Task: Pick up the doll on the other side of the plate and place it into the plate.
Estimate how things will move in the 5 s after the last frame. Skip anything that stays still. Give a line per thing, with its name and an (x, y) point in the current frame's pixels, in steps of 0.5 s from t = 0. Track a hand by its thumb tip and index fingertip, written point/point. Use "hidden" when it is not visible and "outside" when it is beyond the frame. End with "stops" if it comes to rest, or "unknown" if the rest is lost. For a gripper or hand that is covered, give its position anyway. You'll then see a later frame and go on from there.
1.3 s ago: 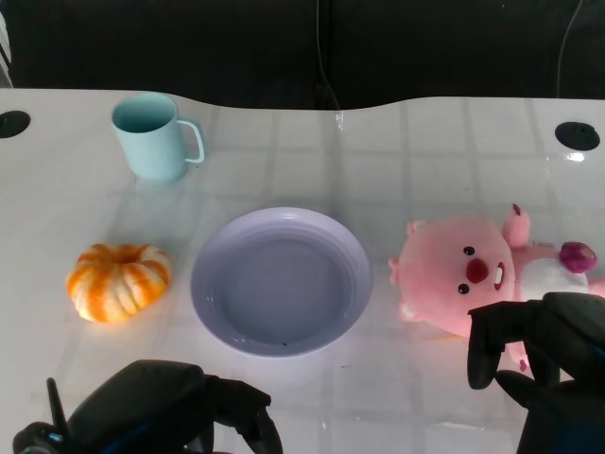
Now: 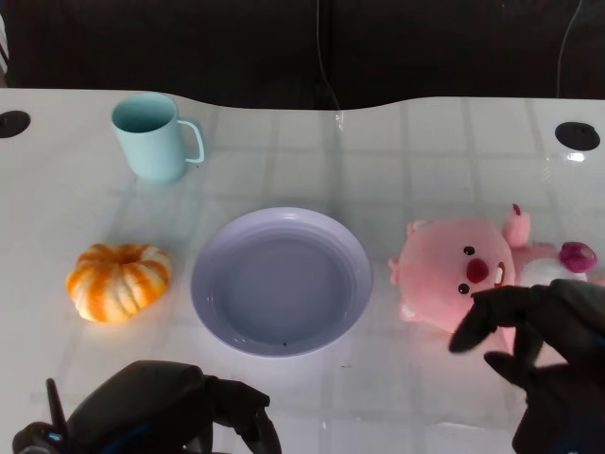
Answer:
pink plush doll: (496, 282) (496, 282) (496, 282) (497, 272) (496, 260) (485, 257) (463, 221) (374, 216) (300, 233) (282, 270) (288, 270)
left robot hand: (227, 452)/(279, 452) (225, 452)/(277, 452) (223, 452)/(274, 452) (223, 452)/(274, 452) (224, 452)/(275, 452) (216, 452)/(268, 452) (212, 452)/(263, 452) (216, 452)/(265, 452) (223, 452)/(273, 452) (234, 452)/(284, 452) (236, 452)/(285, 452)
right robot hand: (486, 356)/(453, 349) (498, 330)/(478, 250) (515, 320)/(503, 229) (520, 306)/(512, 234) (518, 288)/(514, 236) (506, 284)/(505, 232) (494, 247)/(489, 191) (411, 238)/(401, 176) (338, 247)/(325, 187) (311, 270)/(286, 219) (309, 276)/(287, 188)

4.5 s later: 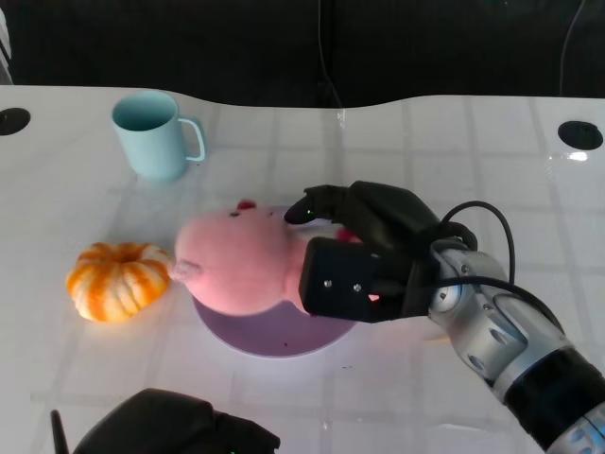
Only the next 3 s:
right robot hand: (311, 270)/(286, 219) (309, 276)/(287, 188) (360, 288)/(332, 205) (442, 341)/(415, 321) (495, 379)/(472, 395) (499, 389)/(480, 401) (496, 391)/(477, 402)

